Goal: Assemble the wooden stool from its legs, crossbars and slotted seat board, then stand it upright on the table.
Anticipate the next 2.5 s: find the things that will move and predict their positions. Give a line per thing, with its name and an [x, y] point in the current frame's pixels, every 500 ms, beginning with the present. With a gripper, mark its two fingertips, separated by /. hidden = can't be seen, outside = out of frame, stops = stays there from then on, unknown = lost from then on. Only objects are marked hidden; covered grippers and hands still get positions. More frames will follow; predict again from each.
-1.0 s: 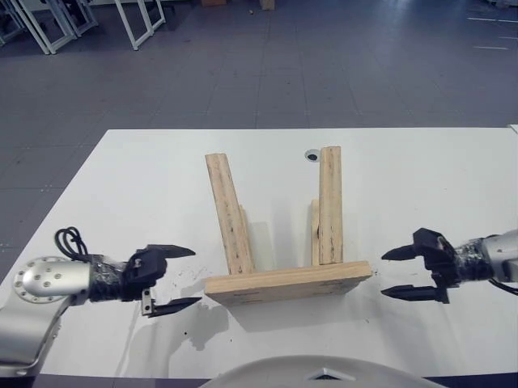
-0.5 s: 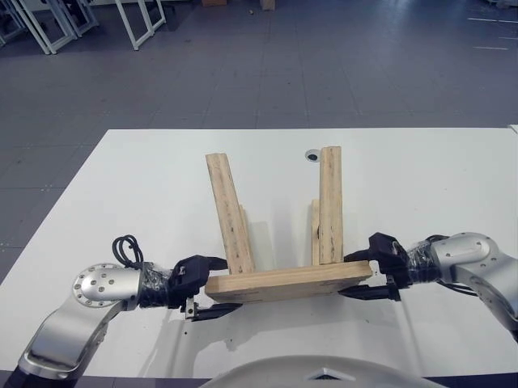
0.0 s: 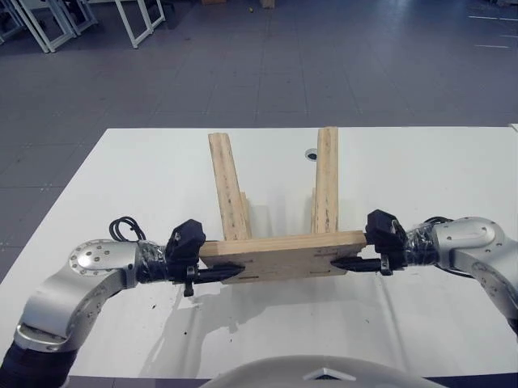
wooden stool: [281, 221] [280, 209] [281, 194] [283, 182] stops
left gripper: [240, 253]/[245, 268] [221, 195]/[227, 193] [217, 171]/[220, 131] [216, 172]/[220, 101] [189, 187]/[217, 159] [172, 196]/[215, 194]
right gripper: [332, 249]/[330, 263] [345, 205]/[344, 206] [349, 175]/[350, 160] [354, 163]/[352, 136] [377, 182]/[354, 171] [392, 194]/[355, 192]

